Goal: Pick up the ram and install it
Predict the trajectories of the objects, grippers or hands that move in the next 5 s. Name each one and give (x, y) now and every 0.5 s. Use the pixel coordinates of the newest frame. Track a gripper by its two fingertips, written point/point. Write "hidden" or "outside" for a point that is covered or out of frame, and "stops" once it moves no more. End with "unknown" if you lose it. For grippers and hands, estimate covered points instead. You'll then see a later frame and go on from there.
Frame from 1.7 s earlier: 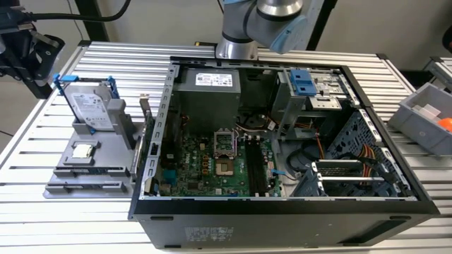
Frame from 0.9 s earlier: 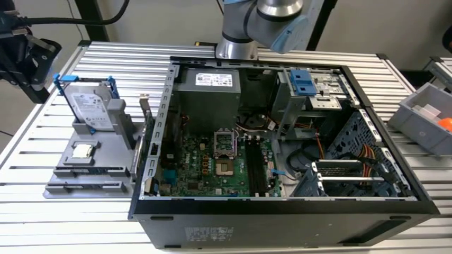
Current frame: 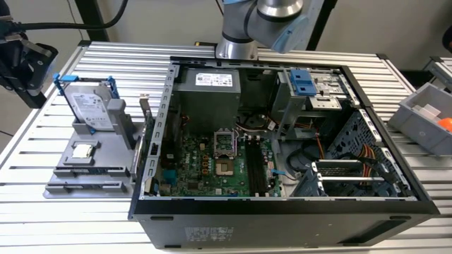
gripper: (40, 103)/(40, 103) (38, 105)/(38, 105) (36, 108)/(36, 108) (35, 110)/(35, 110) stops

